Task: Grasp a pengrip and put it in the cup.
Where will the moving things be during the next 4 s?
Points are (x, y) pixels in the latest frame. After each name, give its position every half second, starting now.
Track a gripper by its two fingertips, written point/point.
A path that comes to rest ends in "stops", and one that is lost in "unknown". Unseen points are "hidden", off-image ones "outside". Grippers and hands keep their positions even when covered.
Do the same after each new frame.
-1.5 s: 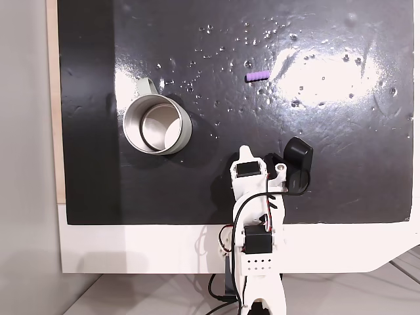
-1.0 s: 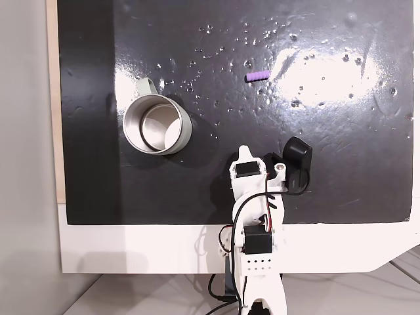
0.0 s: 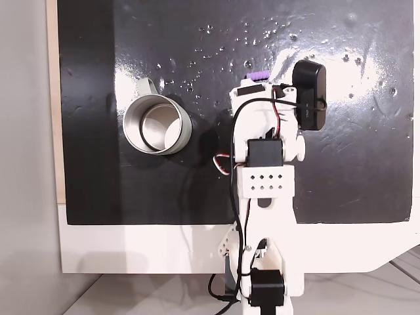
gripper: (242, 92)/(252, 89) (260, 79)/(279, 77) (260, 83)/(280, 81) (259, 82)/(279, 80) (260, 78)/(264, 77) (254, 85)/(255, 85) (196, 102)/(197, 102) (141, 111)/(142, 110) (140, 115)/(162, 98)

